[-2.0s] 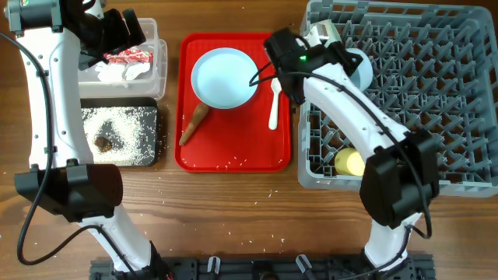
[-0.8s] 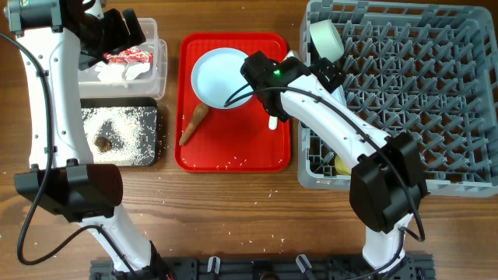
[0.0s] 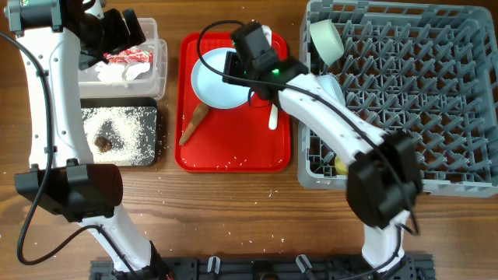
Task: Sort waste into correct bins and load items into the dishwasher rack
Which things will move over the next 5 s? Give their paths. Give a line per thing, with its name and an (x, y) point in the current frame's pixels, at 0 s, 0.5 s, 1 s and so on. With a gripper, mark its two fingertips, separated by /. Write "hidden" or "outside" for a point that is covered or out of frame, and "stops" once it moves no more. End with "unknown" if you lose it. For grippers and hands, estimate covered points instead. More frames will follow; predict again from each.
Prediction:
light blue plate: (224, 78) (229, 82) (233, 85) (238, 62) (252, 29) (353, 31) (379, 47) (370, 52) stops
brownish carrot: (194, 124) (194, 124) (194, 124) (191, 128) (188, 134) stops
robot's right gripper: (228, 66)/(251, 70) (243, 91)/(252, 94) (253, 96)/(265, 101) (254, 104)/(254, 105) (300, 12)/(300, 12) (429, 14)/(429, 14) (412, 22)/(412, 22) (358, 37)/(402, 23) (237, 49)/(270, 52) (265, 85)/(280, 89) (268, 95)/(279, 99)

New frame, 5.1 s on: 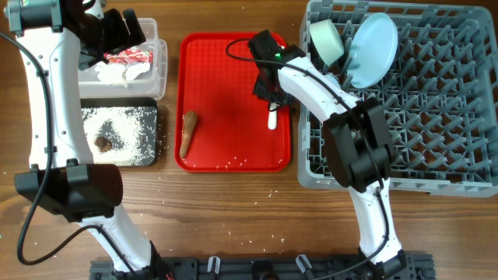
white plastic spoon: (275, 102) (256, 100) (343, 108) (351, 131) (342, 145) stops
brownish carrot: (188, 134) (188, 134) (188, 134) (188, 134) (188, 134) (188, 134) (188, 134) (188, 134) (190, 134) (153, 118) (113, 114)
robot's left gripper: (105, 55)/(145, 39) (105, 55)/(145, 39) (105, 55)/(145, 39) (105, 55)/(145, 39) (105, 55)/(145, 39) (105, 51)/(144, 35) (163, 85)/(199, 77) (186, 111)/(219, 113) (185, 122)/(213, 125) (192, 121)/(195, 121) (89, 112)/(90, 109)
robot's right gripper: (269, 96)/(277, 98) (256, 92)/(256, 92) (351, 89)/(352, 90) (362, 123)/(362, 124) (361, 119)/(368, 136) (348, 65)/(386, 88) (344, 71)/(385, 88) stops

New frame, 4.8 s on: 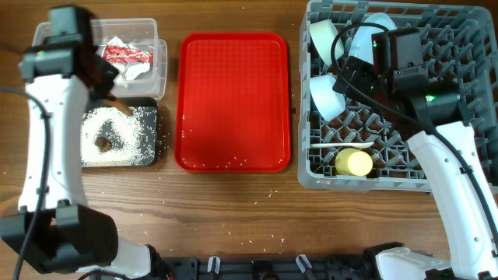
brownish carrot: (113, 101) (114, 132) stops
robot's left gripper: (100, 93)/(103, 90) (101, 135)/(106, 112) (77, 135)/(89, 95) (77, 135)/(89, 95) (77, 135)/(89, 95) (77, 135)/(89, 95) (77, 135)/(89, 95) (73, 143)/(88, 104) (91, 133)/(124, 111) (117, 146)/(156, 140) (123, 153)/(161, 147)
robot's right gripper: (345, 74)/(386, 92) (345, 73)/(387, 89) (343, 66)/(388, 76) (323, 62)/(366, 67) (372, 82)/(421, 82) (359, 139)/(400, 140) stops

